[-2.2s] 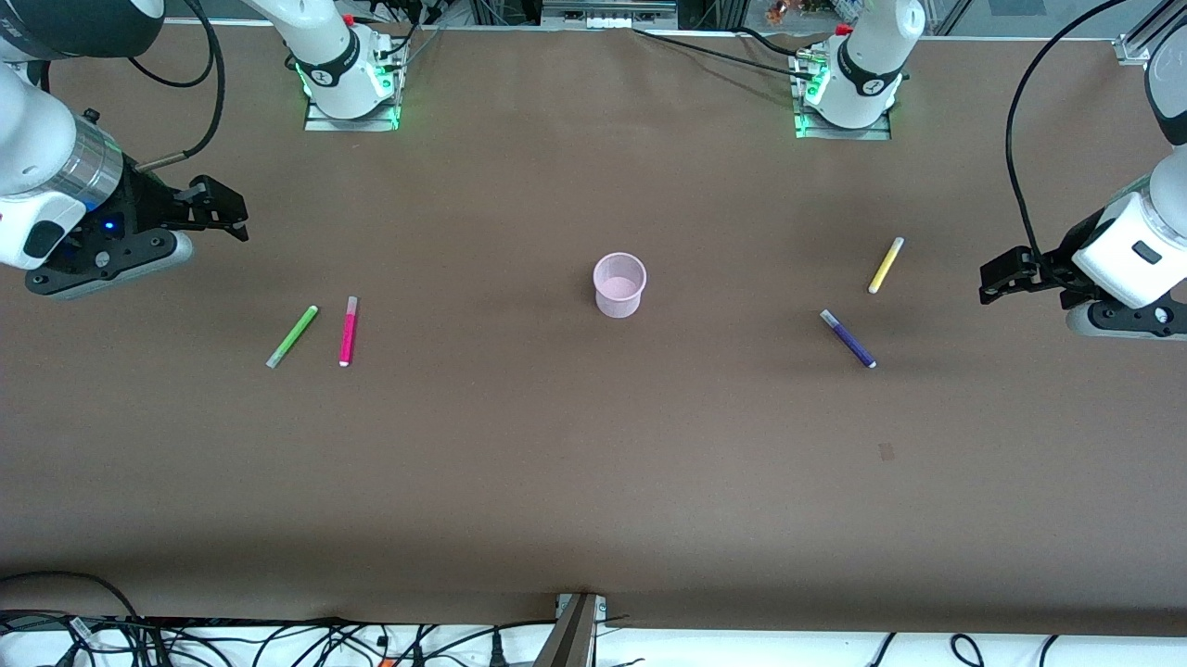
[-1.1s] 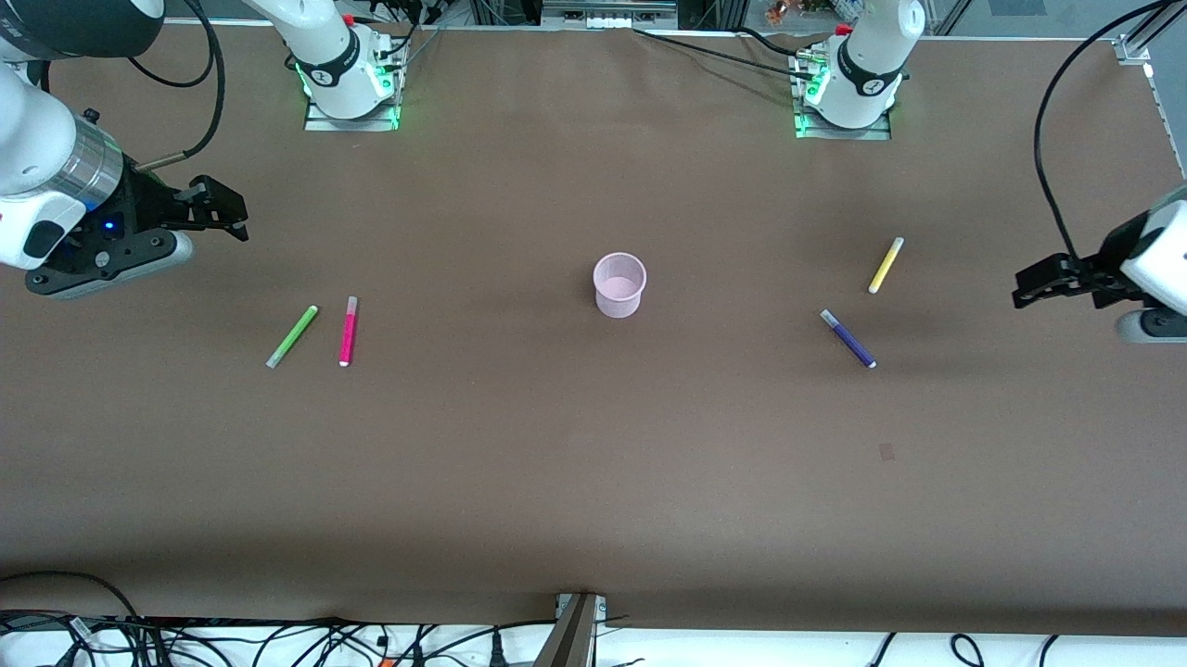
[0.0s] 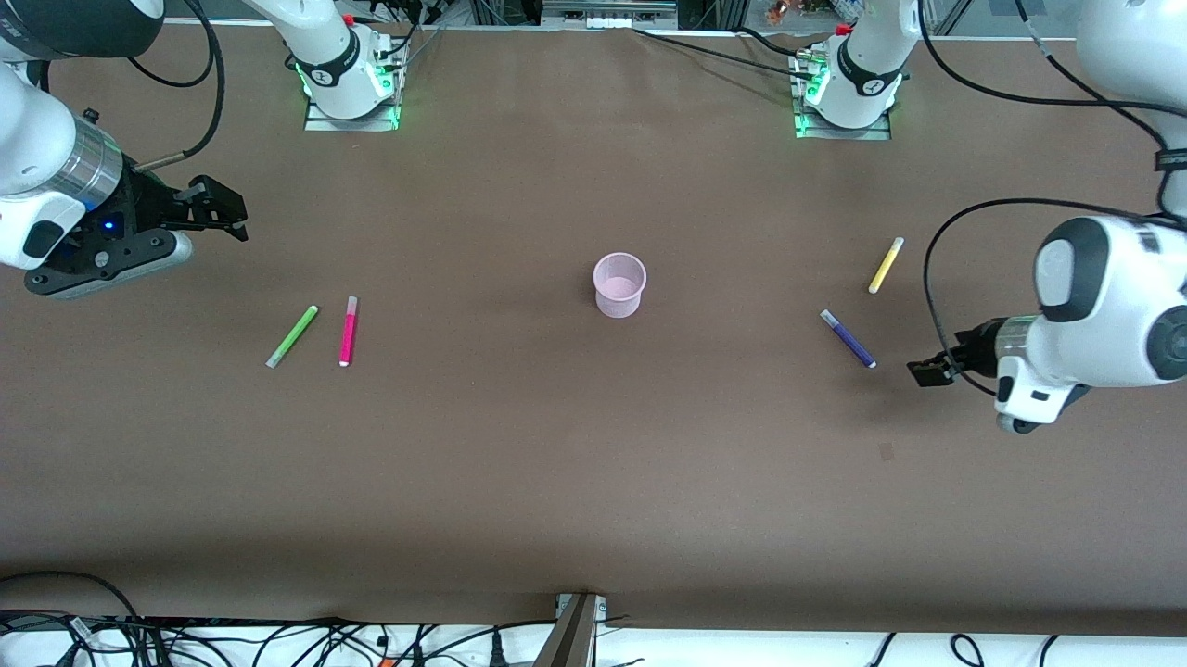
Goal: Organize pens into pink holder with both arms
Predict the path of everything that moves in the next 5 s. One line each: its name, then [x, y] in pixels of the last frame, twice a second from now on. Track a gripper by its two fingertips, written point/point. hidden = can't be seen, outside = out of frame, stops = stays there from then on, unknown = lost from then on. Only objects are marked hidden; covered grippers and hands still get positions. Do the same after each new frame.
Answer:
purple pen: [848, 339] [848, 339] [848, 339] [848, 339] [846, 341] [847, 347] [830, 355] [759, 338] [683, 296] [652, 280] [637, 284]
robot's left gripper: [912, 367]/[956, 338] [865, 380]/[898, 345] [847, 374]/[877, 341] [838, 367]/[867, 337] [842, 360]/[859, 344] [848, 357]/[854, 351] [854, 373]/[861, 365] [763, 359]/[769, 350] [687, 298]/[694, 291] [667, 295]/[674, 288] [648, 299]/[655, 293]
robot's right gripper: [167, 260]/[241, 236] [166, 260]/[241, 236] [167, 274]/[241, 251] [218, 312]/[283, 290] [238, 302]/[302, 296] [242, 306]/[304, 305] [252, 313]/[312, 313] [274, 321]/[329, 321] [296, 340]/[346, 342] [310, 324]/[358, 328] [316, 328]/[362, 333]

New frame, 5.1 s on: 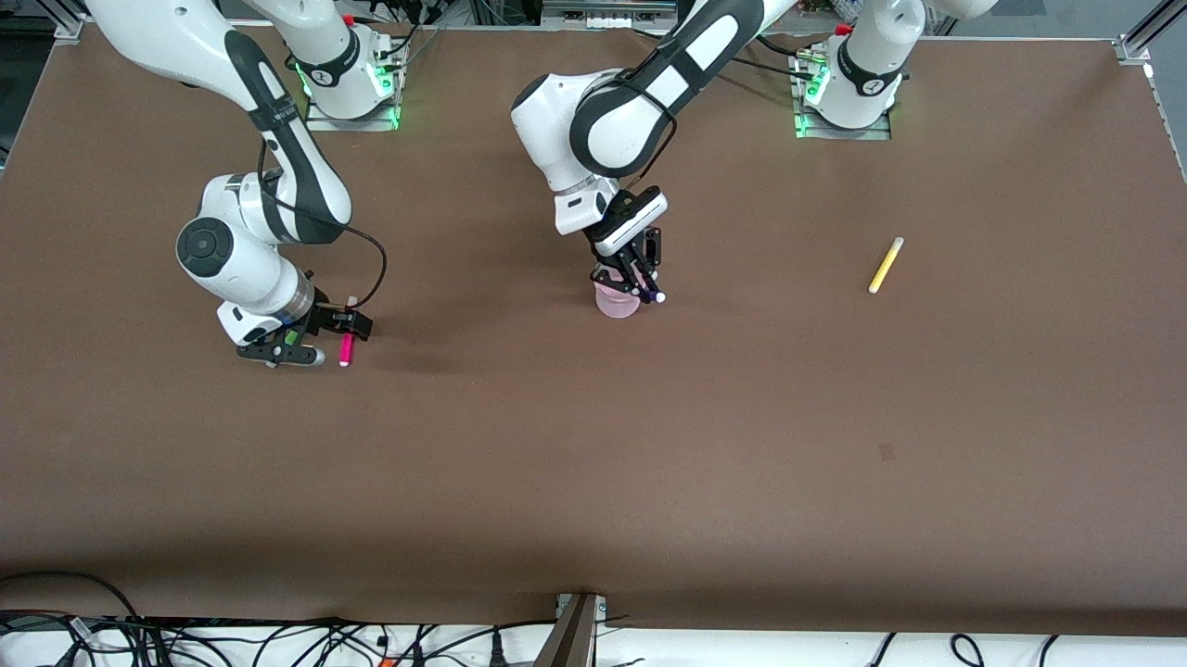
pink pen: [349, 332] [349, 332] [349, 332] [349, 332] [349, 332] [349, 332] [350, 332] [360, 337] [395, 344] [481, 329] [575, 309]
robot's left gripper: [646, 300]/[653, 294] [641, 304]/[652, 294] [628, 321]/[664, 287] [738, 360]/[778, 314] [885, 368]/[939, 329] [967, 346]/[1032, 331] [987, 315]/[1055, 309] [975, 303]/[1045, 298] [957, 278]/[1031, 277] [965, 277]/[1038, 275] [950, 262]/[1023, 261]
robot's right gripper: [317, 331]/[363, 335] [318, 334]/[365, 338] [318, 338]/[365, 336] [317, 342]/[364, 334] [316, 343]/[364, 333] [323, 337]/[365, 335] [342, 335]/[361, 335] [348, 338]/[356, 337] [380, 355]/[389, 352] [484, 339]/[493, 334] [581, 322]/[589, 315]

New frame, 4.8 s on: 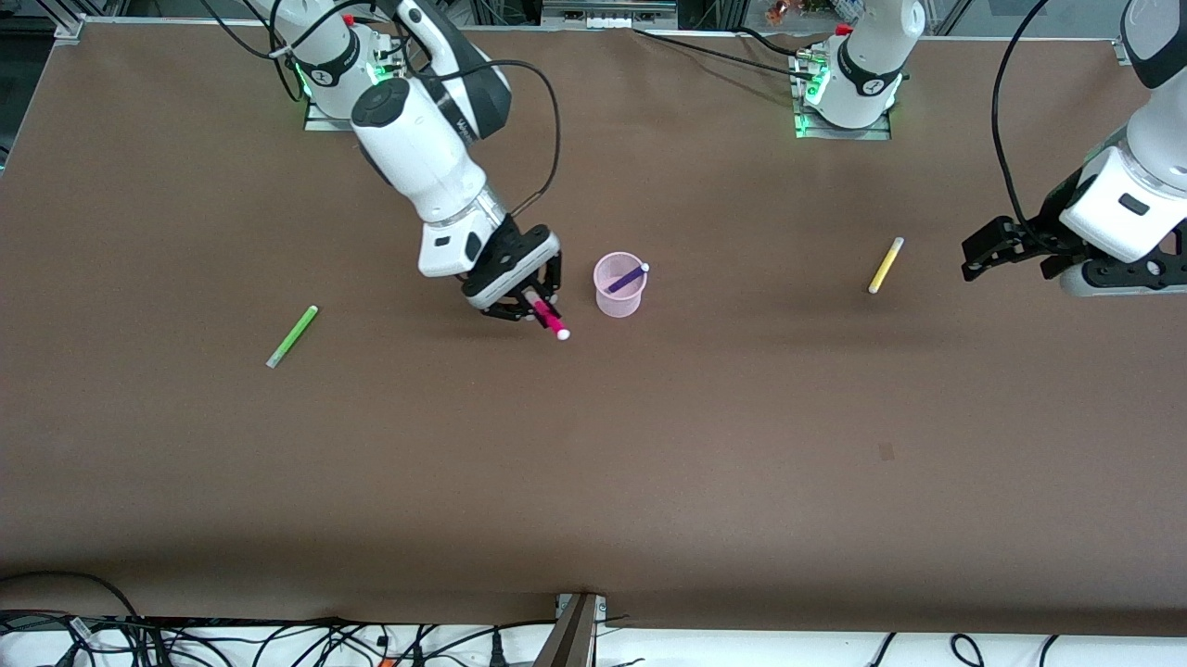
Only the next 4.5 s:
pink pen: [543, 313] [627, 302] [634, 284] [623, 280] [626, 277] [624, 279] [620, 285] stops
robot's left gripper: [966, 273]/[1039, 271] [957, 260]/[1031, 260] [989, 257]/[1064, 269] [986, 257]/[1061, 270] [986, 260]/[1060, 273] [991, 268]/[1065, 280] stops
robot's right gripper: [544, 325]/[553, 318] [632, 314]/[640, 307] [643, 295]/[650, 287] [629, 287]/[635, 280] [633, 273]/[639, 267] [622, 284]/[638, 268] [612, 305]/[650, 267] [587, 333]/[633, 293] [407, 310]/[465, 280] [273, 258]/[335, 237]

